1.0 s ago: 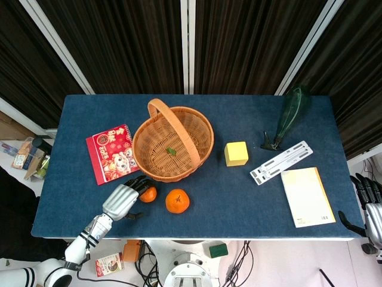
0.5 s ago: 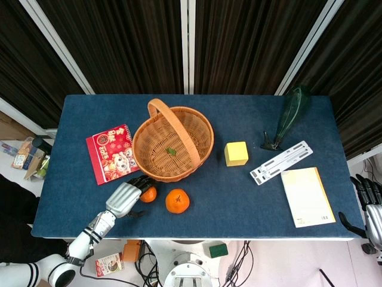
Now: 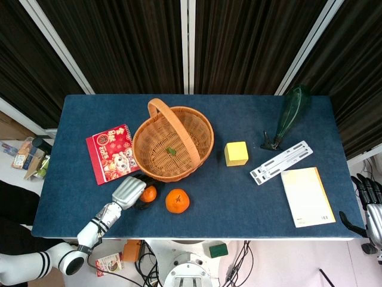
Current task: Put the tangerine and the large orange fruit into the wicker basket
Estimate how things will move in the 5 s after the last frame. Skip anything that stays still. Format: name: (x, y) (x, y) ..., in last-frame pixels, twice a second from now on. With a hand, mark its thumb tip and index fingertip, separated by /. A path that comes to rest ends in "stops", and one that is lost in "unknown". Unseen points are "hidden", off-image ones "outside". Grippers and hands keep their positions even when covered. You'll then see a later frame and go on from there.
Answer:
small tangerine: (148, 194) (139, 191) (134, 172) (156, 153) (167, 147) (164, 139) (161, 135) stops
left robot hand: (149, 204)/(156, 185) (140, 202)/(147, 182) (135, 184)/(143, 163) (159, 164)/(165, 145) (170, 157)/(175, 136) (168, 157)/(175, 133) (136, 181)/(140, 163) (127, 211)/(134, 191) (144, 221)/(152, 188) (165, 221)/(176, 185) (178, 218)/(190, 187)

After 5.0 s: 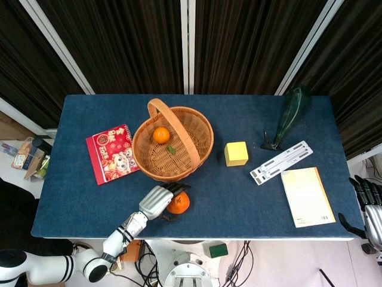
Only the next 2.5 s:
large orange fruit: (178, 202) (177, 204) (159, 180) (159, 159) (170, 150) (181, 143)
left robot hand: (178, 218)/(190, 187) (177, 216)/(187, 195) (159, 193)/(168, 169) (161, 172)/(167, 148) (172, 162)/(174, 136) (164, 163)/(168, 131)

